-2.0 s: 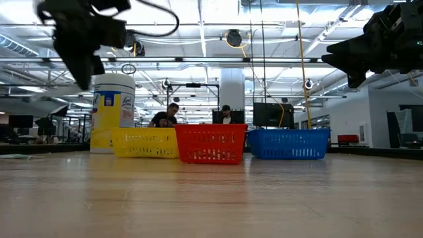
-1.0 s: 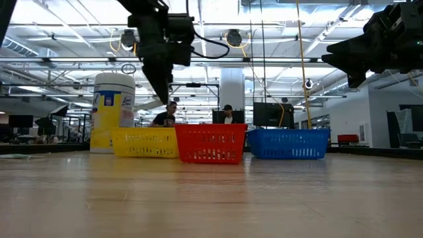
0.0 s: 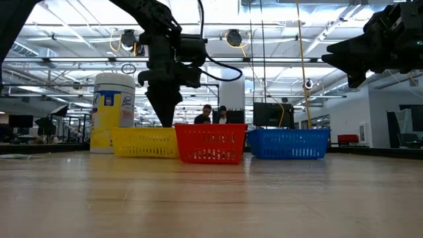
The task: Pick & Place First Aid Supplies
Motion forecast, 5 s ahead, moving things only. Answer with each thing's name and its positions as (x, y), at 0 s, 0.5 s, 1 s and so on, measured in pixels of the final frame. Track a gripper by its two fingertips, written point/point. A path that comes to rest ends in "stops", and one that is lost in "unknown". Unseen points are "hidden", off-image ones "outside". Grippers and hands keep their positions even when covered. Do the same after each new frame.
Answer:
robot's left gripper: (170, 129)/(166, 127) (150, 106)/(143, 100) (122, 110)/(108, 102) (78, 115)/(55, 107) (67, 133)/(42, 130) (56, 147)/(29, 146) (61, 150)/(38, 152) (56, 147)/(62, 153) (31, 150)/(29, 153) (29, 159)/(20, 162) (27, 161)/(27, 161)

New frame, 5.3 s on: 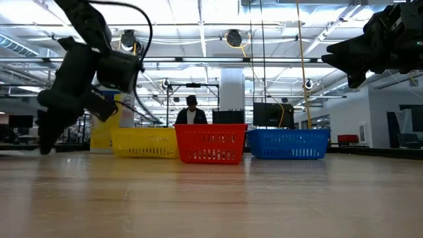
white bandage packet: (26, 153) (41, 114) (82, 114) hidden hidden hidden hidden hidden hidden hidden hidden
robot's left gripper: (37, 155)/(37, 155) (50, 115)/(50, 115) (91, 113)/(91, 113) (154, 100)/(154, 100) (168, 128)/(168, 128) (171, 130)/(172, 128) (193, 82)/(201, 71) (154, 56)/(155, 38) (125, 56)/(118, 34) (117, 61)/(109, 38) (115, 63)/(107, 40)

